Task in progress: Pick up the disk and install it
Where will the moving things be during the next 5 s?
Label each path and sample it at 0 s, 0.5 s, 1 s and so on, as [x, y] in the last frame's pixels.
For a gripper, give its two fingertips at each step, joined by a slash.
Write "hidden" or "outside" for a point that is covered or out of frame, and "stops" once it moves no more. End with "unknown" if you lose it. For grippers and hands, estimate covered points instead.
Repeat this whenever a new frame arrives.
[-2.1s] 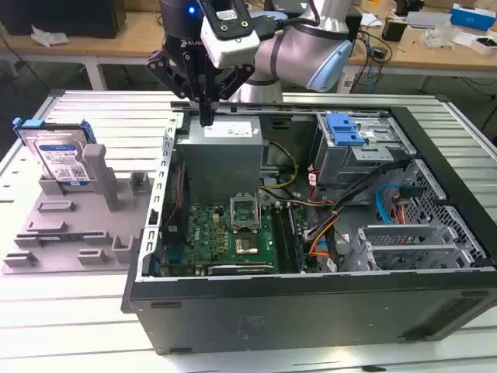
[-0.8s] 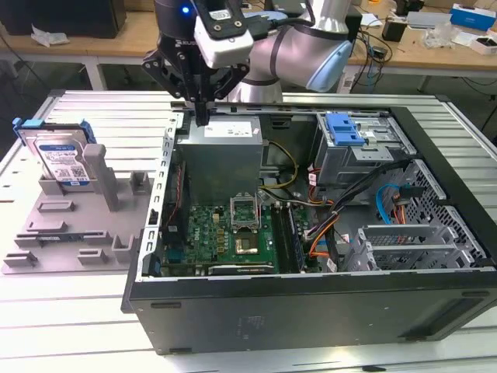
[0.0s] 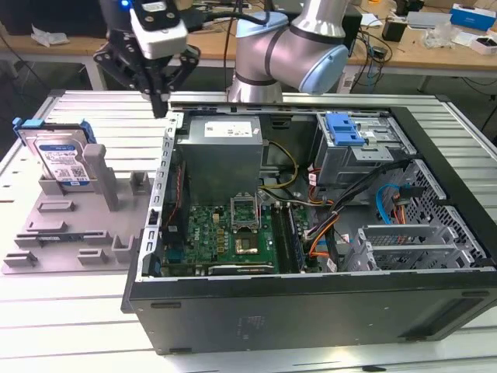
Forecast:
gripper: [160, 114]/[160, 114] [146, 112]/[145, 112] [130, 108]/[130, 108] [118, 106]/[117, 106] [98, 102]/[98, 102] [85, 100]/[84, 100] [69, 99]/[69, 99] [59, 98]/[59, 98] stops

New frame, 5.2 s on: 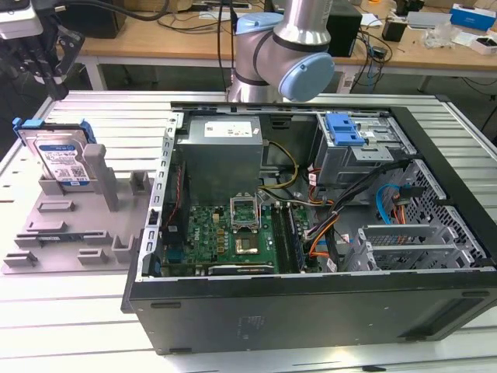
gripper: [59, 97]/[59, 97] [59, 97]/[58, 97] [58, 97]/[58, 97] [57, 97]/[57, 97] [56, 98]/[56, 98] [56, 98]/[55, 98] [63, 96]/[47, 100] [68, 93]/[39, 102] [67, 92]/[38, 103] stops

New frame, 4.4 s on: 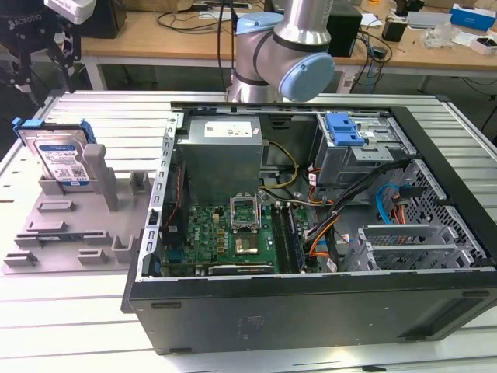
gripper: [66, 92]/[39, 104] [64, 92]/[40, 106] [64, 92]/[41, 107] [66, 93]/[46, 109] [66, 94]/[48, 110] [64, 94]/[50, 111] [63, 95]/[52, 111] [63, 95]/[52, 111] [64, 93]/[53, 109] [55, 94]/[43, 110] [44, 97]/[31, 113]

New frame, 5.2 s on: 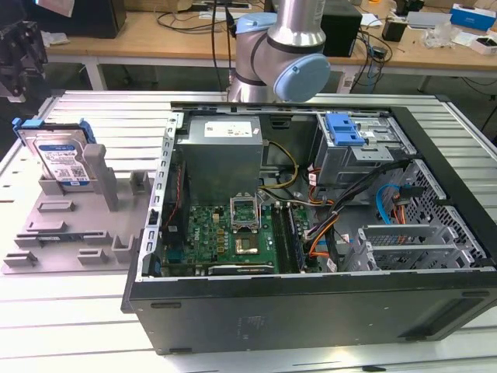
gripper: [42, 98]/[29, 114] [40, 101]/[27, 117] [40, 107]/[28, 123] [40, 111]/[29, 127] [40, 114]/[29, 130] [41, 115]/[29, 132] [40, 117]/[28, 134] [40, 119]/[29, 136] [40, 120]/[29, 137] stops

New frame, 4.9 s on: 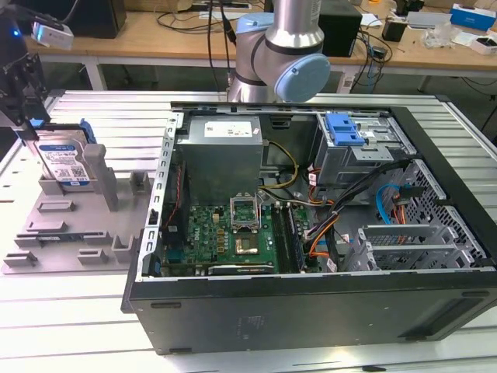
gripper: [42, 123]/[31, 140] [43, 125]/[32, 142] [44, 127]/[33, 143] [44, 128]/[34, 145] [45, 130]/[35, 146] [46, 131]/[36, 148] [46, 132]/[36, 149] [46, 134]/[38, 148] stops

